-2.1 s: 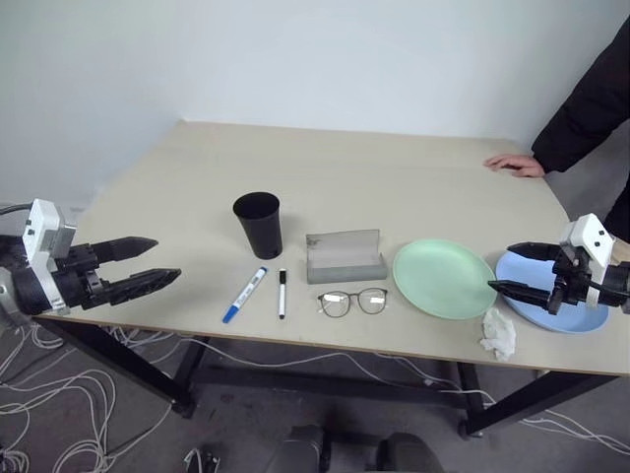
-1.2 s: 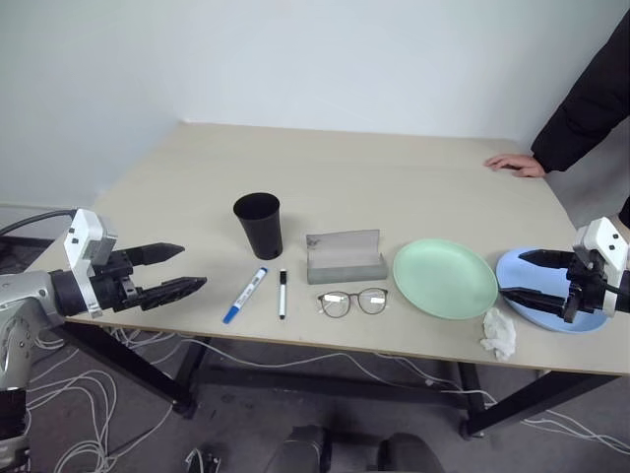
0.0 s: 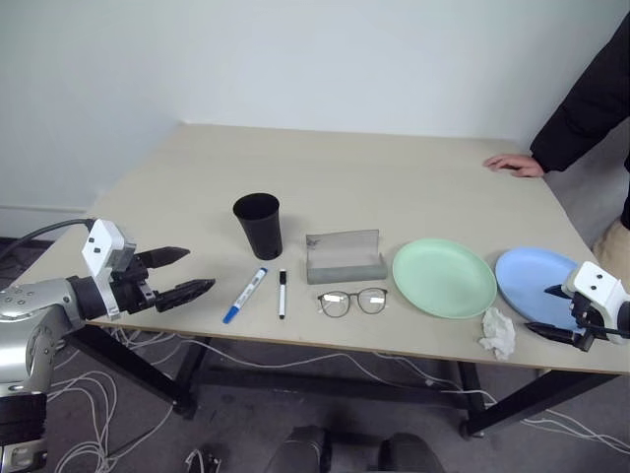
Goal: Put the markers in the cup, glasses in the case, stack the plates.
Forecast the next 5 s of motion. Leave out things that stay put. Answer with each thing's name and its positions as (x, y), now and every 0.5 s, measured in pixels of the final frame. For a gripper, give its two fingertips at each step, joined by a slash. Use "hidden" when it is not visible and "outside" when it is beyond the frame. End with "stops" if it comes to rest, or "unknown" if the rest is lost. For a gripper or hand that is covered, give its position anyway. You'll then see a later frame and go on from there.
blue plate: (551, 290) (552, 289) (546, 274) (530, 241) (483, 249) (450, 271) (449, 275) stops
right gripper: (543, 291)/(524, 324) (539, 298)/(527, 319) (530, 293)/(523, 302) (518, 264)/(513, 270) (477, 276)/(473, 283) (449, 300)/(447, 307) (478, 294)/(472, 318) (508, 291)/(497, 331) (503, 312)/(490, 352) (506, 317)/(491, 351) (506, 323)/(499, 332)

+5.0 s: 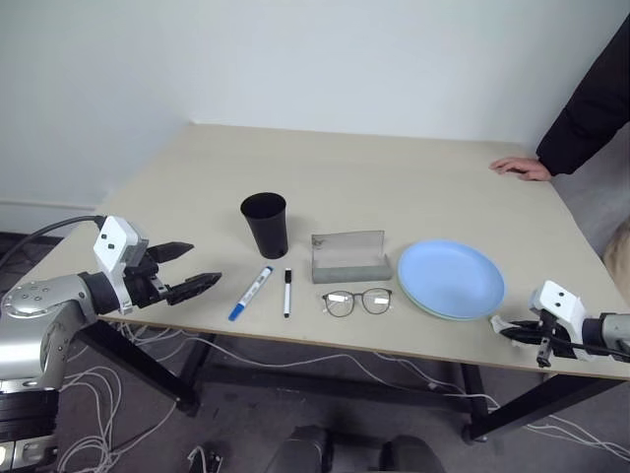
crumpled white tissue: (511, 330) (493, 306) (469, 283) (443, 270) (449, 267) stops
left gripper: (195, 245)/(222, 274) (199, 245)/(226, 274) (203, 245)/(231, 274) (211, 242)/(237, 272) (243, 244)/(261, 278) (295, 251)/(303, 288) (337, 258)/(343, 296) (355, 268)/(359, 306) (360, 276)/(364, 310) (364, 283)/(365, 303) (367, 289)/(367, 296)
right gripper: (506, 323)/(499, 332) (492, 294)/(484, 308) (470, 264)/(458, 285) (461, 239)/(446, 274) (474, 235)/(465, 275) (471, 243)/(464, 284) (467, 248)/(457, 288) (466, 251)/(455, 290) (464, 252)/(452, 291) stops

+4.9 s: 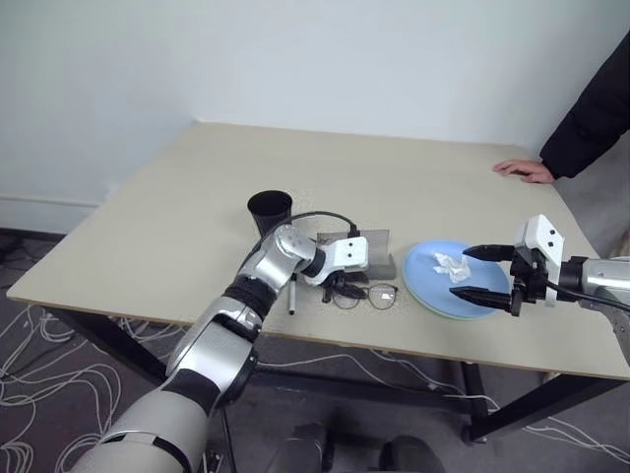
eyeglasses: (363, 297) (363, 297) (363, 297) (363, 297) (368, 294) (372, 260) (363, 250) (354, 243) (357, 249) (360, 253) (357, 255)
left gripper: (367, 290)/(366, 297) (368, 288)/(367, 298) (369, 288)/(367, 301) (369, 288)/(366, 304) (372, 288)/(371, 293) (375, 254)/(373, 260) (366, 247)/(364, 253) (358, 243)/(357, 248) (360, 250)/(359, 255) (365, 254)/(364, 260) (361, 256)/(360, 262)

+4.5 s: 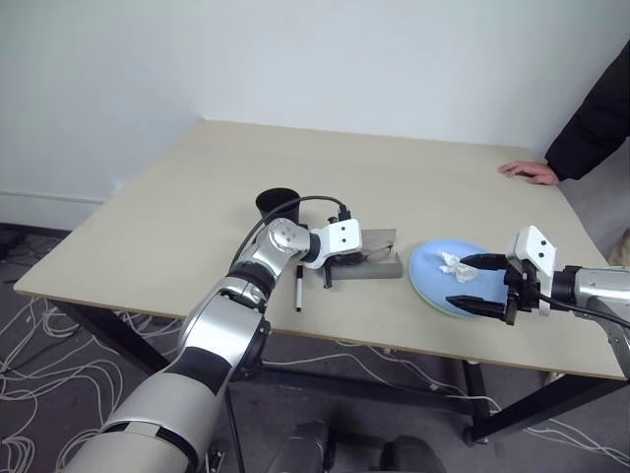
left gripper: (365, 254)/(364, 260) (361, 256)/(360, 262) (357, 258)/(357, 264) (353, 257)/(354, 275) (346, 239)/(353, 269) (337, 221)/(349, 246) (334, 219)/(344, 235) (336, 223)/(343, 232) (346, 236)/(349, 242) (342, 236)/(345, 242) (341, 233)/(344, 239)

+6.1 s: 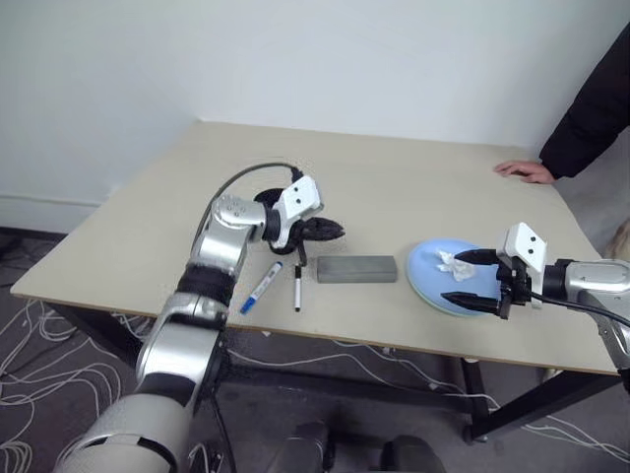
black-capped marker: (298, 288) (295, 288) (295, 288) (295, 288) (295, 288) (294, 288) (296, 284) (295, 243) (285, 209) (274, 174) (276, 191)
left gripper: (343, 228)/(345, 234) (320, 244)/(335, 256) (299, 263)/(326, 273) (278, 281)/(317, 291) (282, 285)/(314, 293) (291, 286)/(297, 288) (294, 276)/(301, 278) (295, 236)/(302, 238) (283, 205)/(290, 207) (271, 174)/(279, 175) (265, 179)/(285, 183)

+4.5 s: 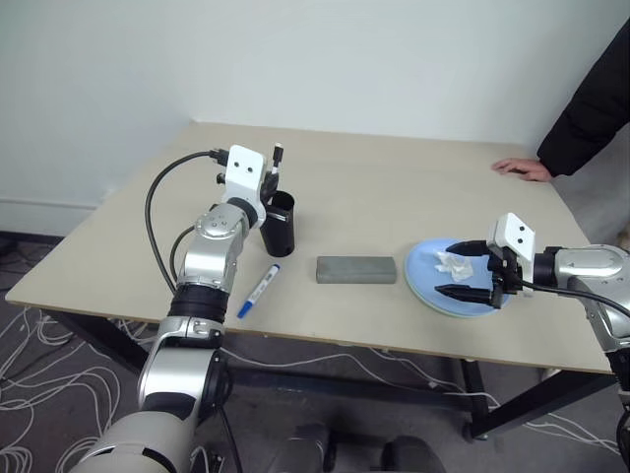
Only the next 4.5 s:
black-capped marker: (274, 174) (276, 191) hidden hidden hidden hidden hidden hidden hidden hidden
blue-capped marker: (259, 291) (259, 291) (259, 291) (258, 291) (258, 291) (258, 291) (258, 291) (261, 288) (291, 229) (271, 181)
left gripper: (271, 174)/(279, 175) (265, 179)/(285, 183) (252, 172)/(297, 182) (254, 152)/(296, 173) (252, 200)/(291, 217) (251, 247)/(285, 262) (252, 276)/(279, 288) (264, 278)/(271, 282) (296, 218)/(302, 223) (272, 169)/(280, 173)

